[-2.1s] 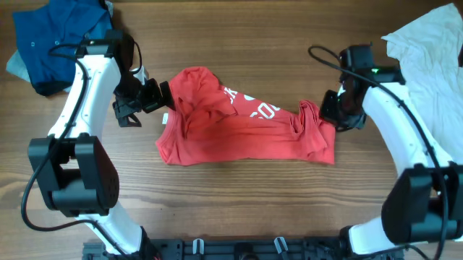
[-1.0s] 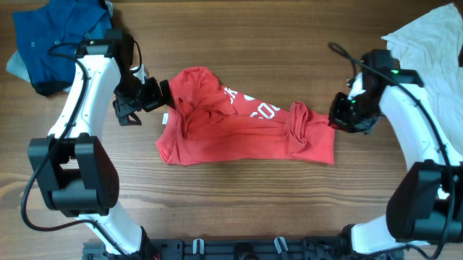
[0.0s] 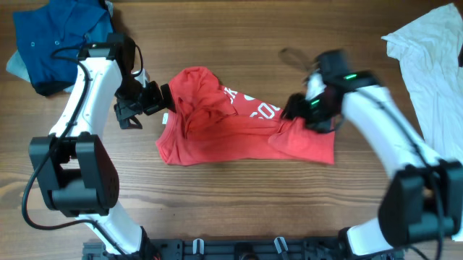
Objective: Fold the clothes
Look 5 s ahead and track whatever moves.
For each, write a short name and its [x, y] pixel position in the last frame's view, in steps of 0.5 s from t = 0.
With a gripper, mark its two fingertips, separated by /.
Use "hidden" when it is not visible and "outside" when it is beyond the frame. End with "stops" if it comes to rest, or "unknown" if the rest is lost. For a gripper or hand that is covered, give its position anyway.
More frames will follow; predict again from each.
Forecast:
red t-shirt: [233, 126] [233, 126] [233, 126] [266, 127] [262, 127] [259, 128] [255, 128] stops
robot's left gripper: [142, 125]/[174, 111] [142, 124]/[174, 110] [142, 124]/[174, 110] [142, 123]/[174, 109] [142, 123]/[174, 109] [142, 123]/[174, 109] [142, 123]/[174, 109] [143, 123]/[174, 109] [142, 123]/[174, 109] [143, 118]/[174, 105] [165, 120]/[190, 110]
robot's right gripper: [282, 118]/[303, 127] [318, 117]/[344, 131] [317, 139]/[318, 139] [347, 128]/[348, 128] [299, 128]/[301, 129] [285, 114]/[308, 119] [289, 114]/[289, 114] [299, 109]/[303, 111] [287, 157]/[288, 157] [285, 125]/[316, 138] [285, 130]/[316, 141]

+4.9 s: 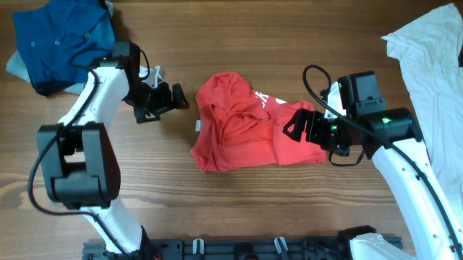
red t-shirt: [252, 128] [252, 128] [255, 131] [219, 133] [214, 136] [209, 139] [206, 141] [206, 141] [207, 141] [211, 142] [221, 143]
robot's left gripper: [160, 116]/[187, 106] [189, 128]/[212, 118] [229, 143]/[239, 141] [183, 144]/[184, 144] [184, 133]/[187, 133] [216, 142]/[229, 143] [152, 128]/[179, 114] [163, 154]/[184, 138] [178, 133]/[178, 133] [212, 125]/[212, 125] [246, 137]/[248, 137]
robot's right gripper: [285, 130]/[317, 141] [285, 130]/[316, 141] [285, 133]/[317, 144] [285, 137]/[317, 146] [287, 140]/[318, 149] [286, 144]/[318, 153] stops

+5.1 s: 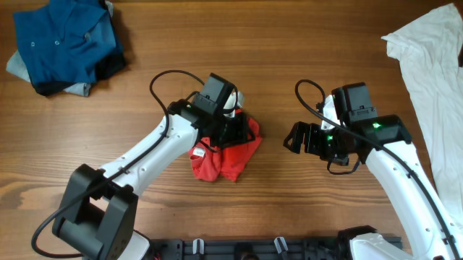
robot's left gripper: [246, 138]/[252, 137] [152, 122]/[170, 105] [171, 131]/[185, 118] [195, 129]/[195, 129] [216, 135]/[218, 135] [244, 154]/[261, 155] [245, 132]/[268, 133] [252, 138]/[280, 141] [246, 142]/[274, 145] [206, 112]/[235, 107] [217, 126]/[240, 122]
robot's right gripper: [286, 143]/[317, 153] [286, 143]/[317, 152] [286, 144]/[318, 153] [286, 146]/[318, 155] [286, 146]/[318, 154] [286, 146]/[318, 155] [286, 145]/[318, 153] [286, 144]/[317, 153] [316, 123]/[349, 136] [330, 126]/[364, 141] [327, 129]/[361, 143]

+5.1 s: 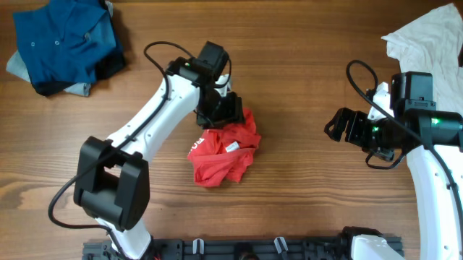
robot's left gripper: [225, 125]/[242, 123] [257, 130]/[261, 130] [257, 134]/[279, 134] [184, 116]/[221, 110] [175, 157]/[204, 148] [203, 166]/[224, 164] [233, 175]/[235, 175] [240, 186]/[255, 188] [240, 139]/[259, 137] [254, 134]/[269, 129] [284, 140]/[303, 137]
robot's right gripper: [327, 129]/[361, 143] [327, 131]/[361, 145] [327, 132]/[360, 146] [327, 131]/[361, 145] [327, 130]/[360, 144] [327, 131]/[360, 145] [327, 131]/[360, 145] [327, 131]/[360, 145] [326, 128]/[359, 141] [323, 131]/[356, 145] [320, 139]/[352, 153]

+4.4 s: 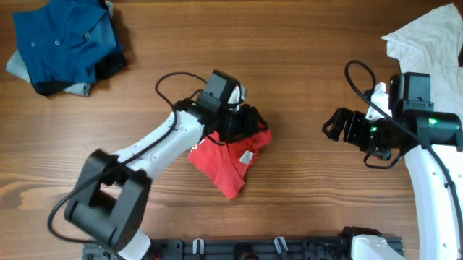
red t-shirt: [229, 148] [230, 148] [231, 147] [231, 147] [239, 153] [245, 157] [247, 155] [258, 145] [254, 130] [192, 94] [186, 98]
robot's left gripper: [250, 132]/[265, 127] [283, 140]/[302, 137] [257, 109]/[276, 105] [213, 122]/[228, 115] [242, 150]/[259, 146] [194, 120]/[214, 114] [206, 138]/[225, 141] [227, 153]/[235, 155] [235, 119]/[236, 119] [156, 107]/[165, 95] [167, 123]/[177, 111]
robot's right gripper: [325, 128]/[358, 142] [320, 139]/[352, 153] [320, 139]/[352, 153] [320, 138]/[352, 151] [320, 137]/[352, 151] [320, 139]/[352, 153] [320, 139]/[352, 153] [319, 140]/[351, 153] [318, 143]/[350, 156] [318, 140]/[350, 154] [318, 139]/[350, 152]

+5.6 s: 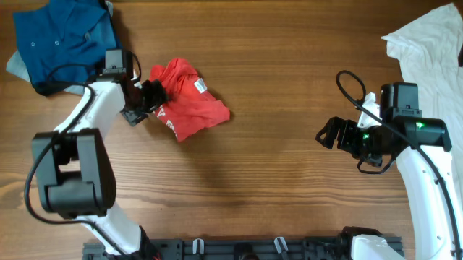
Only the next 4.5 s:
red t-shirt: [187, 100] [183, 75] [178, 50] [140, 34] [99, 24] [70, 26] [60, 37] [57, 41] [55, 41] [54, 41]
robot's left gripper: [143, 113]/[166, 97] [165, 98]/[174, 92] [168, 67]/[169, 66] [119, 11]/[120, 11] [69, 6]/[70, 5] [41, 13]/[42, 13] [15, 60]/[27, 35] [2, 41]/[17, 10] [63, 88]/[81, 55] [113, 180]/[151, 170]
robot's right gripper: [318, 137]/[350, 150] [318, 137]/[350, 150] [318, 137]/[350, 151] [318, 139]/[350, 153] [318, 139]/[349, 154] [318, 140]/[349, 155] [318, 142]/[349, 157] [320, 137]/[350, 154] [330, 165]/[363, 175] [341, 200]/[372, 207]

